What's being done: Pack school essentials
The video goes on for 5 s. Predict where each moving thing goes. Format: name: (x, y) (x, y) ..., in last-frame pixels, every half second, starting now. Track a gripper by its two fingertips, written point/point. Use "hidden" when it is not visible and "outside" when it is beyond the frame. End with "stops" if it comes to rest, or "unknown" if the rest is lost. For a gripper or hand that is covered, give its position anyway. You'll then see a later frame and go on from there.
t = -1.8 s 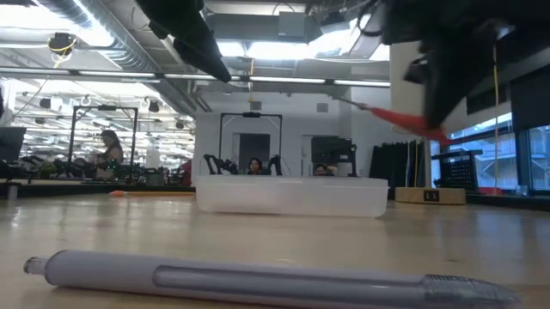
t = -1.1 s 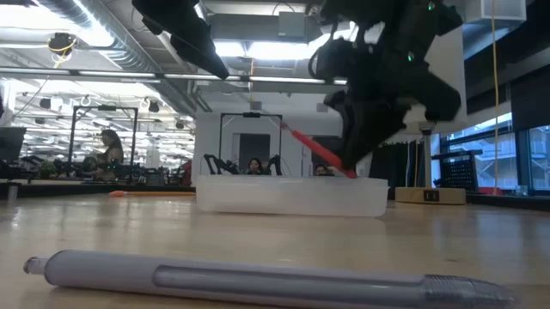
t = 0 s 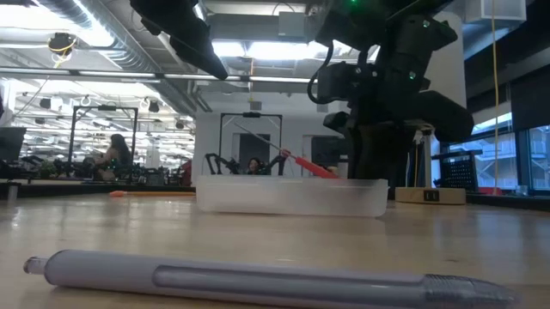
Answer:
red-handled scissors: (301, 160) (310, 184) (320, 207) stops
robot's left gripper: (224, 77)/(211, 55) (224, 77)/(211, 55) (212, 81)/(209, 58) (172, 94)/(184, 79) (153, 116)/(173, 109) (146, 124)/(166, 121) (125, 155)/(145, 158) (121, 174)/(141, 177) (120, 179)/(141, 180) stops
robot's right gripper: (354, 192)/(351, 191) (356, 192)/(348, 190) (349, 156)/(343, 156) (351, 113)/(345, 115) (350, 104)/(344, 107) (346, 103)/(340, 106) (345, 103)/(340, 106) (345, 103)/(340, 106) (330, 105)/(327, 106) stops

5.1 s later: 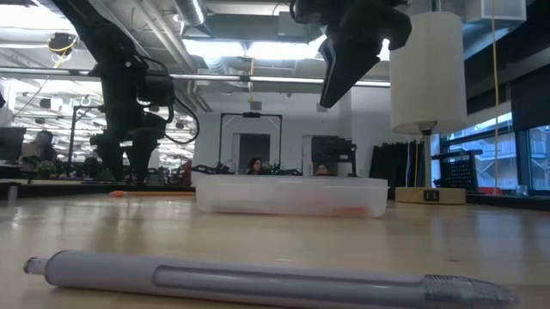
orange pencil: (156, 194) (156, 194) (156, 194) (158, 194) (161, 194) (161, 194) (163, 187) (181, 159) (228, 128) (275, 123) (286, 134)
robot's left gripper: (120, 179)/(141, 180) (112, 192)/(131, 198) (112, 195)/(134, 198) (117, 196)/(131, 197) (119, 197)/(124, 197) (120, 197)/(120, 197) (124, 189)/(125, 189) (139, 164)/(140, 164) (183, 138)/(183, 138) (227, 153)/(227, 153) (227, 173)/(226, 173)
robot's right gripper: (327, 106)/(325, 105) (324, 104)/(322, 104) (324, 104)/(322, 104) (324, 104)/(322, 104) (324, 105)/(322, 104) (324, 104)/(323, 104) (336, 68)/(335, 71) (364, 35)/(362, 40) stops

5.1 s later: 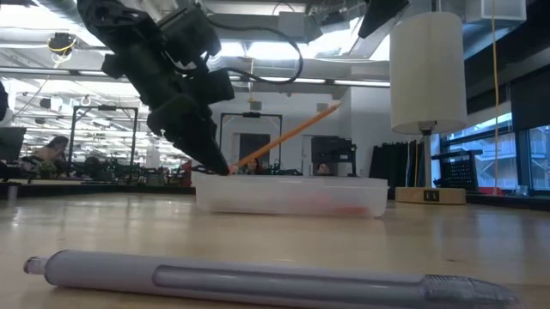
red-handled scissors: (320, 207) (316, 207) (314, 207) (308, 207) stops
translucent plastic pencil box: (291, 196) (287, 196) (284, 196) (278, 195) stops
robot's left gripper: (227, 173)/(227, 173) (222, 177)/(221, 177) (221, 177)/(220, 178) (219, 178)/(218, 179) (229, 150)/(226, 148) (208, 90)/(201, 80) outside outside outside outside outside
robot's right gripper: (365, 32)/(362, 36) (365, 32)/(362, 36) (365, 32)/(362, 36) (365, 32)/(362, 36) (378, 8)/(374, 14) outside outside outside outside/(432, 34) (424, 131)/(351, 142) (417, 268)/(341, 233)

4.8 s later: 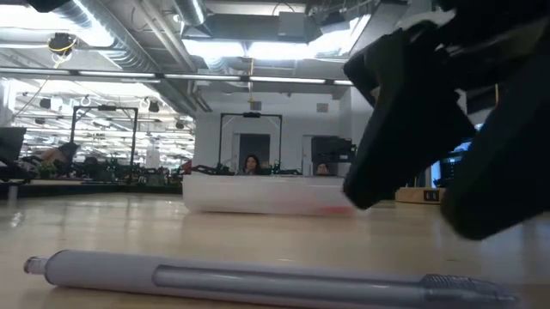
light grey retractable pen: (268, 282) (268, 282) (241, 273) (235, 261) (244, 248) (256, 188) (256, 112) hidden hidden hidden hidden
robot's left gripper: outside outside outside outside outside outside outside outside outside outside (86, 29)/(72, 5)
robot's right gripper: (413, 200)/(339, 188) outside/(345, 265) (371, 304)/(349, 281) (363, 302)/(355, 294) (348, 268)/(343, 264) (314, 196)/(312, 195) (295, 111)/(296, 111) (303, 156)/(304, 155) (302, 175)/(303, 174) (303, 180)/(305, 178) (297, 165)/(301, 162)

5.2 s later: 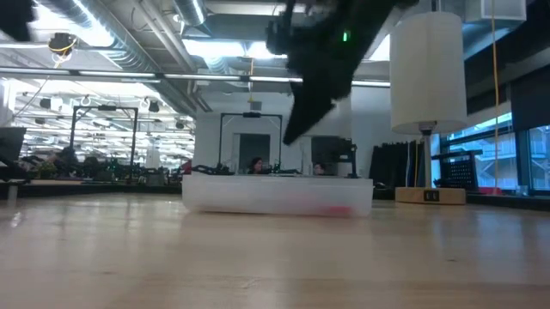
robot's left gripper: (25, 33)/(14, 6) outside outside outside outside outside outside outside outside outside outside
robot's right gripper: (286, 141)/(289, 139) (254, 34)/(246, 49) (251, 5)/(240, 26) (250, 5)/(240, 25) stops

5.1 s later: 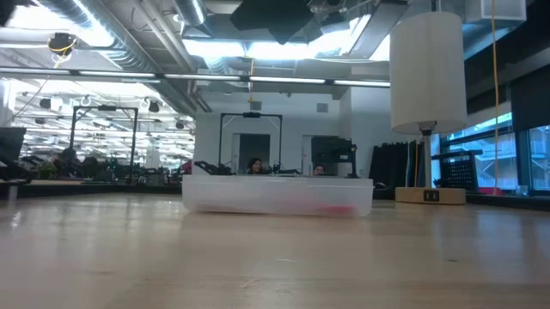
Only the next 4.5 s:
yellow and green crayon pack: hidden (98, 78) (208, 90) (237, 112) (246, 137) (244, 143) (242, 149) (244, 177) (244, 188) (244, 188)
robot's left gripper: outside (120, 102)/(103, 78) (237, 98)/(226, 95) (261, 124)/(248, 127) (259, 142)/(245, 148) (256, 145)/(242, 150) (255, 154)/(241, 160) (257, 159)/(237, 168) (244, 133)/(238, 135) (219, 148)/(218, 144)
robot's right gripper: (246, 5)/(236, 25) (278, 20)/(278, 29) (323, 41)/(326, 43) (324, 41)/(326, 44) (320, 36)/(322, 41) (318, 34)/(320, 39) (313, 29)/(315, 35) (310, 26)/(312, 32) (308, 24)/(311, 31) (304, 21)/(308, 28)

